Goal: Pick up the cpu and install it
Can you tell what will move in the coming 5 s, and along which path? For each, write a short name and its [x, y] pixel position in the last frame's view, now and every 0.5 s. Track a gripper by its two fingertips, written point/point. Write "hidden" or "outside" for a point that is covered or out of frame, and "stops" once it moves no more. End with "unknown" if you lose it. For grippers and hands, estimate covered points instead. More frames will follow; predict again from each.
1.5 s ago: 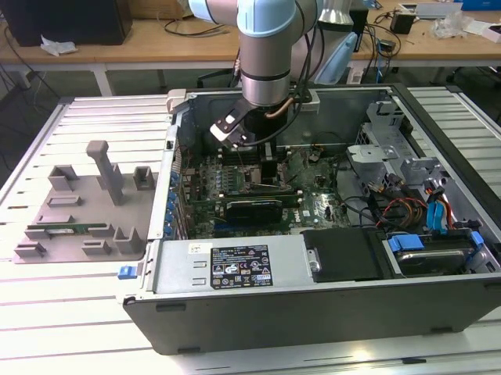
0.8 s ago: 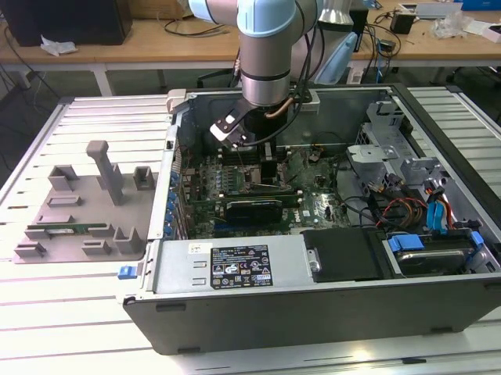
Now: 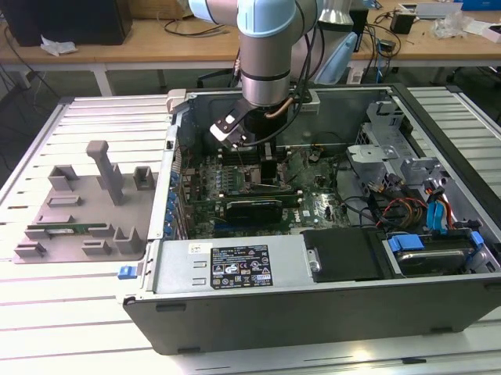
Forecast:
gripper: [267, 185]/[265, 168] [267, 182]/[265, 165] [267, 181]/[265, 165] [266, 175]/[266, 173] [266, 174]/[266, 174] [265, 176]/[265, 176] [265, 177]/[265, 176] [265, 177]/[265, 177] [265, 177]/[265, 177] [265, 174]/[265, 174] [266, 162]/[266, 162]

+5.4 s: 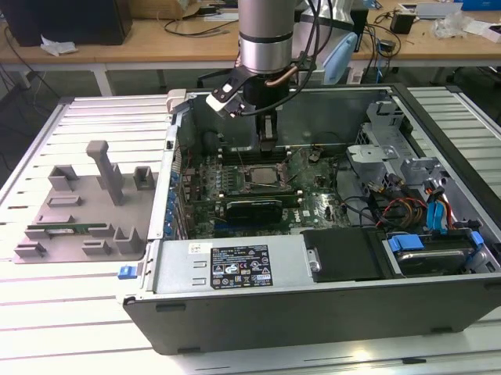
gripper: [266, 158]/[266, 158] [266, 158]/[266, 158] [266, 158]/[266, 158] [266, 158]/[266, 158] [266, 158]/[266, 158] [267, 156]/[267, 155] [267, 153]/[267, 153] [267, 151]/[267, 151] [267, 151]/[267, 151] [270, 151]/[270, 151] [275, 151]/[275, 151]

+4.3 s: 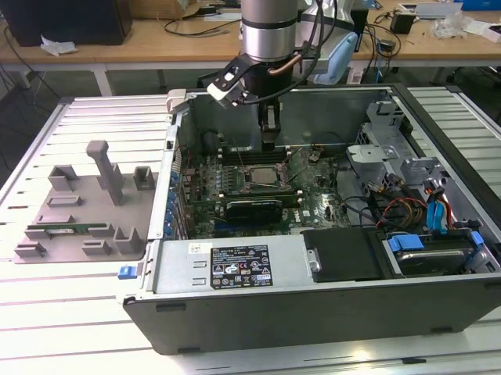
gripper: [269, 151]/[269, 151] [273, 151]/[272, 151] [277, 151]/[277, 150] [281, 151]/[281, 150] [285, 150]/[285, 150] [289, 150]/[289, 150] [292, 150]/[292, 150] [295, 150]/[295, 150] [296, 150]/[296, 150] [298, 150]/[298, 150] [305, 150]/[305, 150]

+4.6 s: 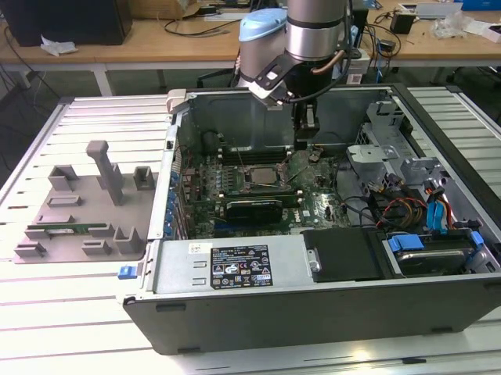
gripper: [299, 150]/[299, 150] [306, 150]/[306, 150] [310, 151]/[310, 150] [311, 151]/[311, 151] [315, 153]/[315, 153] [315, 157]/[315, 157] [314, 160]/[314, 160] [314, 160]/[314, 160] [311, 160]/[311, 160] [305, 160]/[305, 160] [300, 160]/[300, 160]

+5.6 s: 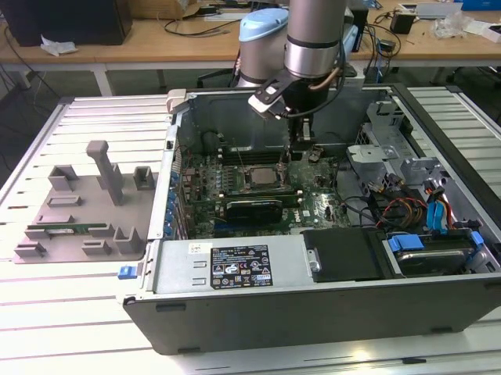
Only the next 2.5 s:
hinged metal CPU socket cover: [283, 163] [270, 173] [265, 177] stops
gripper: [294, 160]/[294, 160] [287, 161]/[287, 160] [282, 161]/[282, 161] [277, 161]/[277, 161] [270, 162]/[270, 162] [267, 164]/[267, 164]

